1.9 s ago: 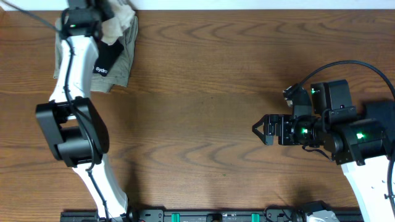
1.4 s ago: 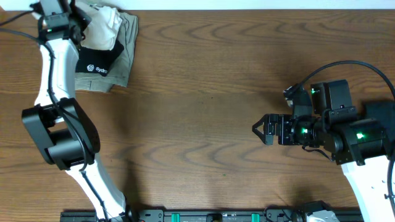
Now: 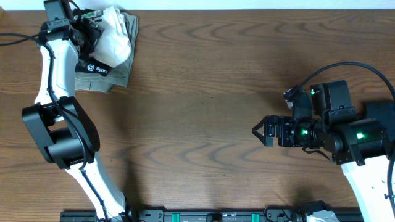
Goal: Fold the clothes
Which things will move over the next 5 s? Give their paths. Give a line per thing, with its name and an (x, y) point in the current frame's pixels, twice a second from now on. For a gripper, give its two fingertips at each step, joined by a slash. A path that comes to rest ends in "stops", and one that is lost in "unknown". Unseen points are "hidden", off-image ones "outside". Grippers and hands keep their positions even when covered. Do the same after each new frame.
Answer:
robot's left gripper: (86, 54)/(99, 31) (69, 55)/(83, 31) outside (74, 23)/(75, 23) (72, 26)/(73, 26) (82, 1)/(83, 1) (99, 25)/(100, 25) (68, 9)/(69, 8) (75, 39)/(75, 38) (51, 31)/(71, 21) (53, 12)/(90, 3)
robot's right gripper: (254, 129)/(282, 131) (254, 130)/(283, 132) (254, 131)/(283, 132) (254, 130)/(283, 131) (254, 130)/(283, 131) (254, 130)/(283, 132) (254, 132)/(283, 134) (254, 130)/(283, 132) (254, 129)/(283, 131) (254, 128)/(283, 129) (257, 125)/(287, 124)

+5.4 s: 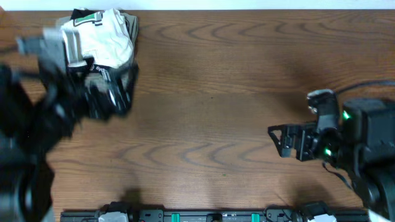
robot's left gripper: (98, 64)/(139, 73) (121, 114)/(157, 130) (135, 126)/(166, 140) stops
robot's right gripper: (271, 128)/(304, 124) (296, 143)/(331, 141) (309, 159)/(350, 161) (314, 157)/(357, 161) (314, 163)/(357, 167) (317, 160)/(361, 164) (312, 130)/(353, 135) (294, 119)/(331, 117) (291, 121)/(326, 119) (290, 123)/(324, 122) (290, 123)/(324, 122)

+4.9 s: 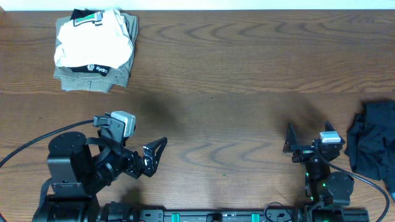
robot's left gripper: (136, 125)/(166, 138) (136, 125)/(166, 138) (138, 130)/(167, 142) (128, 128)/(155, 129) (115, 126)/(144, 124) (107, 125)/(138, 122) (103, 127)/(134, 122) stops

